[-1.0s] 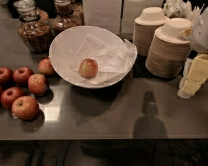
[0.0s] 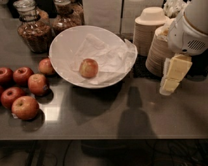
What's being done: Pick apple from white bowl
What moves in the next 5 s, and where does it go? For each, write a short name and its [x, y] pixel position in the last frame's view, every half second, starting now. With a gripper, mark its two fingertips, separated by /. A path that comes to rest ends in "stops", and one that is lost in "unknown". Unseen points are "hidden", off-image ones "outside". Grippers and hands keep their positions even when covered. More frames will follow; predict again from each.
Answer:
robot gripper with yellow fingers: [165, 93]/[159, 37] [150, 83]/[143, 29] [140, 69]/[133, 17] [135, 66]/[130, 15] [122, 56]/[123, 9] [117, 54]/[118, 12] [111, 53]/[114, 16] [110, 69]/[111, 31] [110, 69]/[110, 30] [106, 69]/[106, 31] [102, 72]/[101, 35]

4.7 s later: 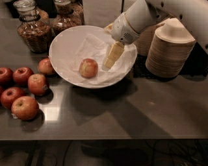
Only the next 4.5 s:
red apple: [89, 68] [89, 68] [89, 68] [89, 68] [89, 68] [88, 68] [88, 67] [88, 67] [92, 62] [98, 53]
robot gripper with yellow fingers: [105, 69]/[104, 32] [101, 73]/[99, 36] [97, 77]/[94, 41] [95, 80]/[92, 45] [95, 81]/[92, 48] [93, 76]/[90, 55] [92, 75]/[89, 58] [91, 74]/[89, 58] [94, 68]/[91, 51] [99, 59]/[95, 41]

